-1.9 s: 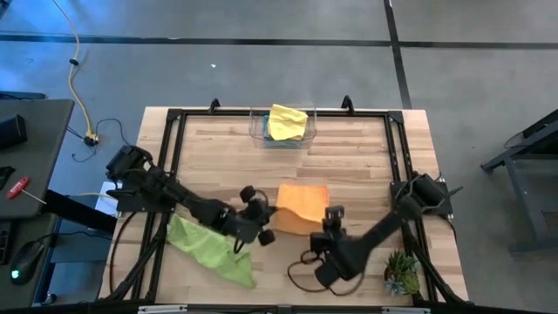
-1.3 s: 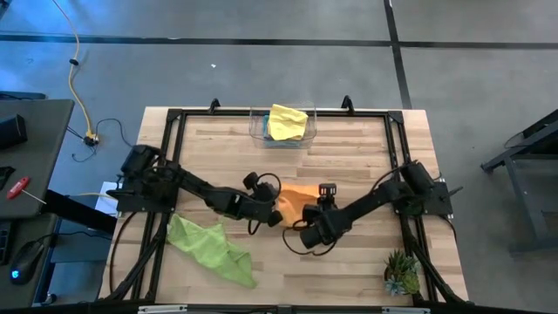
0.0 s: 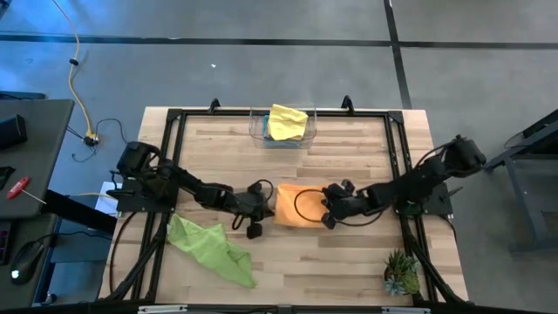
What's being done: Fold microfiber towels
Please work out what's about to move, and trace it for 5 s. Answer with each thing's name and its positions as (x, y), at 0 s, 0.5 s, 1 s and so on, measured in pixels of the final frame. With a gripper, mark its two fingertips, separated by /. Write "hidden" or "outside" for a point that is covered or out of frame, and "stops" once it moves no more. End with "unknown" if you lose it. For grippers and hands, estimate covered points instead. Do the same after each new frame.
orange microfiber towel: (302, 206) (305, 200) (307, 196) stops
robot's left gripper: (274, 215)/(274, 216) (277, 224)/(277, 224) (277, 193)/(277, 193) (281, 189)/(281, 189) (280, 209)/(280, 209) (280, 217)/(280, 217) (278, 206)/(278, 206) (283, 221)/(283, 221) (285, 219)/(284, 224) (288, 213)/(285, 223) (290, 214)/(287, 224)
robot's right gripper: (320, 203)/(321, 203) (324, 186)/(324, 186) (321, 181)/(321, 181) (328, 215)/(328, 215) (333, 197)/(333, 197) (335, 192)/(335, 192) (333, 188)/(333, 188) (332, 179)/(332, 179) (331, 195)/(332, 192) (327, 204)/(330, 196) (327, 204)/(329, 196)

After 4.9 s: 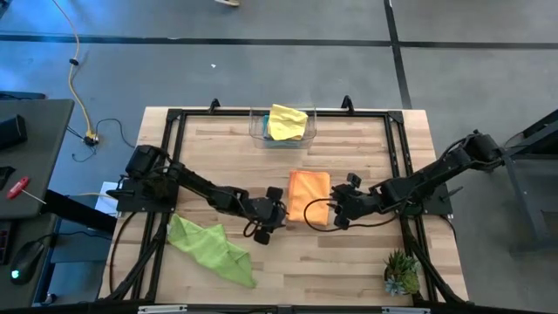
robot's left gripper: (289, 213)/(286, 223) (291, 215)/(286, 226) (291, 212)/(289, 220) (294, 217)/(294, 217) (298, 215)/(298, 215) (297, 215)/(297, 216) (295, 222)/(295, 222) (289, 212)/(289, 212) (286, 192)/(286, 192) (282, 182)/(284, 185) (274, 185)/(276, 192)
robot's right gripper: (327, 204)/(329, 196) (327, 204)/(329, 196) (326, 205)/(329, 196) (322, 221)/(324, 209) (321, 234)/(323, 218) (324, 227)/(326, 218) (329, 221)/(329, 221) (326, 217)/(326, 217) (321, 196)/(321, 196) (318, 189)/(318, 189) (317, 184)/(318, 179)

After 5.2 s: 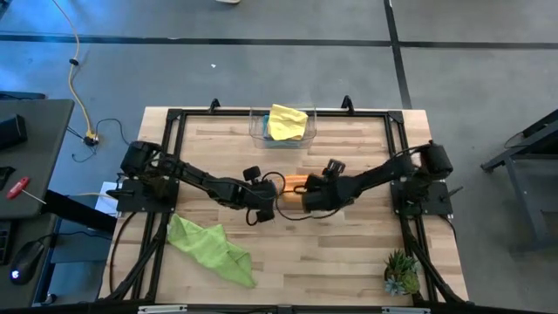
robot's left gripper: (271, 188)/(271, 190) (273, 193)/(273, 194) (278, 186)/(279, 189) (281, 180)/(281, 180) (277, 182)/(277, 182) (280, 183)/(280, 183) (279, 183)/(279, 183) (279, 183)/(279, 183) (279, 183)/(279, 183) (282, 183)/(282, 183) (290, 185)/(290, 185)
robot's right gripper: (319, 182)/(323, 173) (321, 185)/(321, 184) (322, 181)/(324, 178) (314, 183)/(315, 173) (310, 187)/(310, 183) (310, 184)/(310, 184) (307, 185)/(307, 177) (307, 187)/(308, 183) (306, 179)/(307, 178) (312, 179)/(312, 179) (313, 172)/(313, 172)

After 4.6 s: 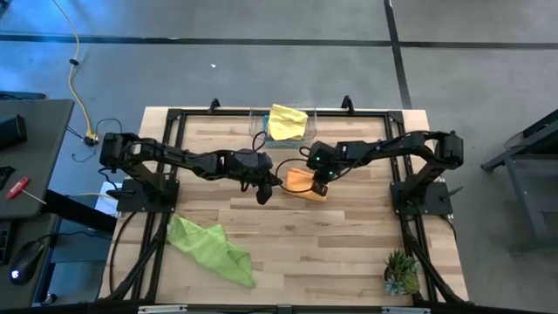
robot's left gripper: (282, 182)/(282, 182) (293, 185)/(293, 185) (292, 177)/(292, 177) stops
robot's right gripper: (313, 180)/(313, 180) (313, 171)/(313, 171) (313, 171)/(313, 171) (323, 175)/(329, 171) (321, 182)/(332, 184) (315, 176)/(326, 179) (320, 172)/(330, 175) (326, 178)/(333, 179) (320, 174)/(333, 176) (318, 170)/(327, 172) (320, 169)/(320, 169)

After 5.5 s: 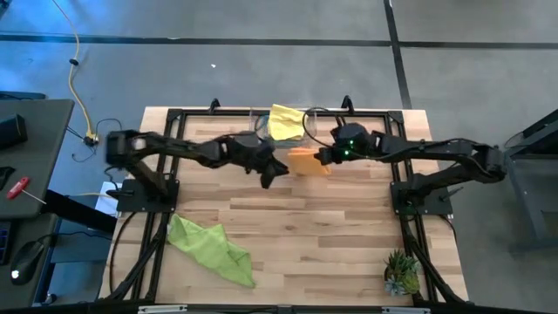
orange microfiber towel: (309, 162) (289, 133) (285, 124) (284, 116) (282, 116) (284, 121) (287, 118) (293, 119) (297, 121) stops
robot's left gripper: (288, 170)/(289, 173) (267, 153)/(267, 154) (257, 153)/(257, 153) (255, 151)/(255, 151) (254, 150)/(254, 150) stops
robot's right gripper: (315, 157)/(315, 157) (293, 121)/(293, 121) (285, 113)/(285, 113) (290, 107)/(290, 107) (284, 102)/(284, 102) (291, 112)/(291, 112) (294, 105)/(294, 105) (308, 112)/(308, 112) (311, 108)/(319, 107) (300, 119)/(301, 118) (295, 126)/(295, 126)

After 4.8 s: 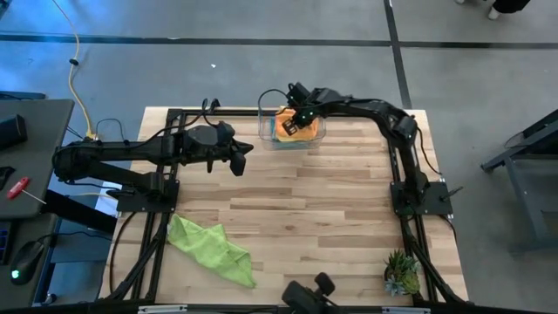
robot's left gripper: (253, 146)/(253, 146) (252, 147)/(252, 147) (252, 147)/(252, 147) (252, 147)/(252, 147) (252, 151)/(252, 151) (251, 176)/(251, 176) (236, 226)/(236, 227) (214, 226)/(218, 233) (218, 223)/(222, 230) (216, 224)/(218, 229) (218, 224)/(218, 224)
robot's right gripper: (297, 124)/(297, 124) (293, 120)/(293, 120) (290, 117)/(290, 117) (289, 119)/(289, 119) (281, 111)/(281, 111) (303, 135)/(303, 135) (327, 140)/(327, 140) stops

